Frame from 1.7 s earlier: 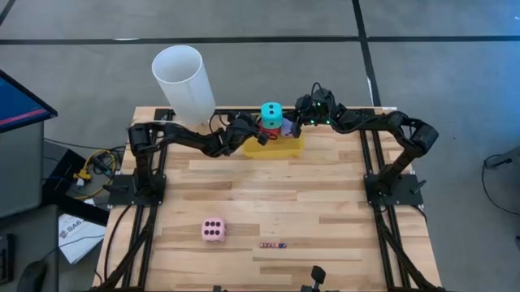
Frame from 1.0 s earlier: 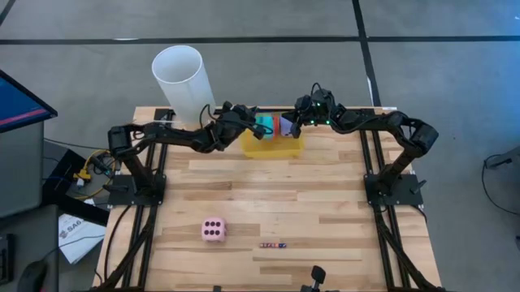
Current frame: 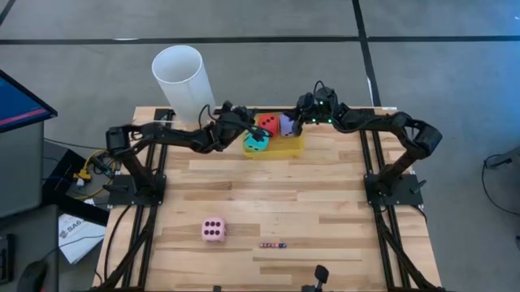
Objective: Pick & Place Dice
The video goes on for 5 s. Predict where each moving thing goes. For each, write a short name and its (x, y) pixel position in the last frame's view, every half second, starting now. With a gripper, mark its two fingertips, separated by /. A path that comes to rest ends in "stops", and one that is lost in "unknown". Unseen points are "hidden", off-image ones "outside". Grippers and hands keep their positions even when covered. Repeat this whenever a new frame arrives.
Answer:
robot's left gripper: (257, 110)/(257, 110) (260, 124)/(260, 124) (256, 142)/(256, 142) (246, 143)/(246, 143) (244, 135)/(244, 136) (245, 135)/(245, 135) (247, 138)/(247, 138) (248, 140)/(248, 140) (249, 144)/(249, 144) (245, 137)/(245, 137) (236, 134)/(236, 134)
robot's right gripper: (282, 112)/(282, 112) (287, 112)/(287, 112) (274, 136)/(274, 136) (268, 142)/(268, 142) (274, 136)/(274, 136) (273, 136)/(273, 136) (271, 138)/(271, 138) (268, 137)/(268, 137) (267, 136)/(267, 136) (274, 128)/(274, 128) (290, 114)/(290, 114)

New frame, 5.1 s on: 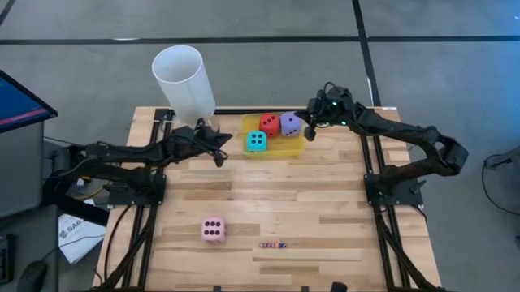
robot's left gripper: (233, 135)/(233, 135) (222, 138)/(222, 138) stops

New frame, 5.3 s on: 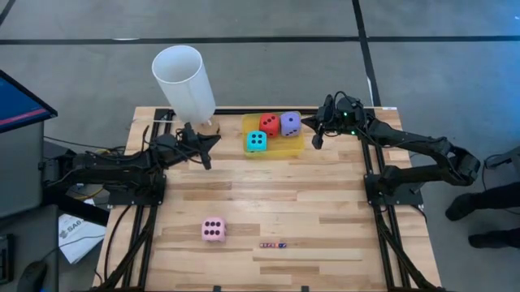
robot's left gripper: (221, 136)/(221, 136) (231, 157)/(231, 157) (235, 172)/(235, 172) (240, 194)/(240, 194) (229, 220)/(229, 220) (228, 220)/(228, 224) (228, 213)/(228, 232) (222, 213)/(224, 236) stops

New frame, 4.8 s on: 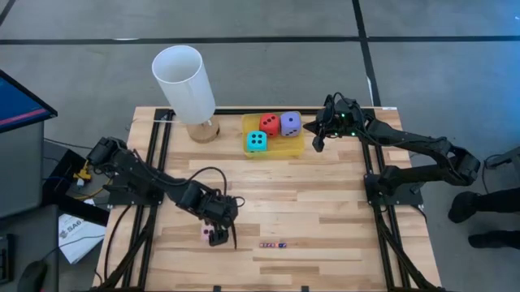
pink die: (213, 229) (212, 229) (212, 229) (212, 229) (212, 229) (212, 229) (212, 229) (219, 231) (227, 233) (255, 194) (274, 145)
robot's left gripper: (224, 214)/(226, 236) (217, 217)/(219, 240) (214, 215)/(214, 238) (215, 217)/(216, 240) (218, 213)/(217, 237) (216, 217)/(213, 240) (215, 218)/(211, 241) (216, 219)/(212, 242) (229, 220)/(226, 243) (251, 186)/(254, 209) (267, 136)/(277, 157)

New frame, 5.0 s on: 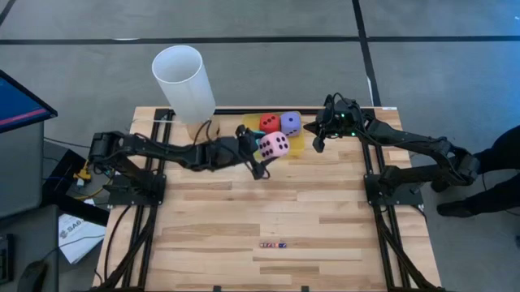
pink die: (274, 145) (270, 128) (270, 128) (271, 123) (272, 129) (278, 136) (278, 134) (278, 137) (277, 138) stops
robot's left gripper: (267, 136)/(277, 157) (263, 119)/(273, 138) (262, 119)/(273, 138) (263, 113)/(274, 132) (266, 120)/(275, 138) (274, 126)/(280, 143) (275, 125)/(281, 143) (275, 127)/(280, 145) (274, 129)/(279, 147) stops
robot's right gripper: (303, 126)/(303, 126) (302, 123)/(302, 123) (302, 124)/(302, 124) (302, 124)/(302, 124) (300, 120)/(300, 120) (300, 120)/(300, 120) (296, 121)/(296, 121) (289, 122)/(289, 122) (289, 121)/(289, 121) (285, 129)/(285, 129) (279, 135)/(279, 135)

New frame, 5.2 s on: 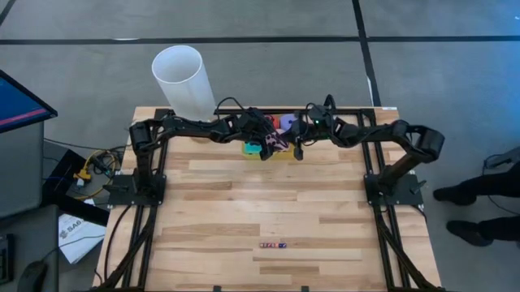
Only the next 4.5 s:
robot's left gripper: (276, 132)/(280, 149) (276, 131)/(281, 149) (277, 131)/(282, 148) (280, 130)/(284, 148) (280, 130)/(284, 148) (279, 123)/(284, 141) (277, 123)/(281, 141) (276, 123)/(281, 141) (259, 125)/(264, 144) (244, 121)/(248, 141)
robot's right gripper: (276, 137)/(276, 137) (276, 139)/(276, 139) (278, 137)/(278, 137) (277, 136)/(277, 136) (274, 141)/(274, 141) (279, 130)/(279, 130) (286, 125)/(286, 125) (287, 128)/(287, 128) (285, 133)/(285, 133) (285, 133)/(285, 133)

